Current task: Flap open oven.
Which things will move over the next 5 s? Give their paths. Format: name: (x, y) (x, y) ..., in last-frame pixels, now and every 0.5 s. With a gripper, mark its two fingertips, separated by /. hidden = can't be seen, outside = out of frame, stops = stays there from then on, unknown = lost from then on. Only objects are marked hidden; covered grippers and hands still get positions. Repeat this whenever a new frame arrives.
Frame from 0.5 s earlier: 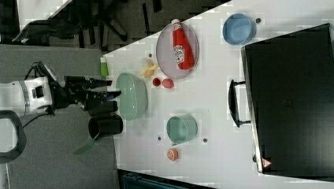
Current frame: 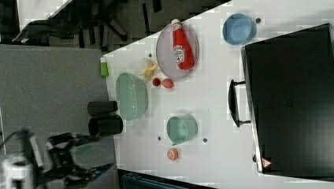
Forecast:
oven door with black handle: (248, 102) (248, 102) (248, 102) (248, 102) (248, 102) (248, 102) (247, 102) (247, 103) (246, 103) (239, 102) (235, 102)
black robot gripper: (100, 139)/(113, 165) (115, 140)/(124, 157) (130, 141)/(135, 149) (157, 137)/(160, 141) (197, 122)/(201, 126) (223, 111)/(222, 114) (237, 106)/(234, 108) (241, 105)/(239, 107) (246, 104)/(244, 106) (232, 104)/(231, 105) (225, 104)/(223, 105)

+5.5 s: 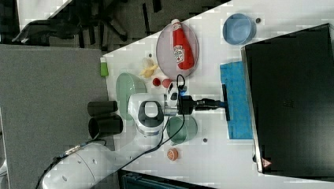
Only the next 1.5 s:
black robot gripper: (228, 104)/(226, 105) (203, 95)/(201, 97) (154, 101)/(155, 107) (104, 107)/(109, 117)

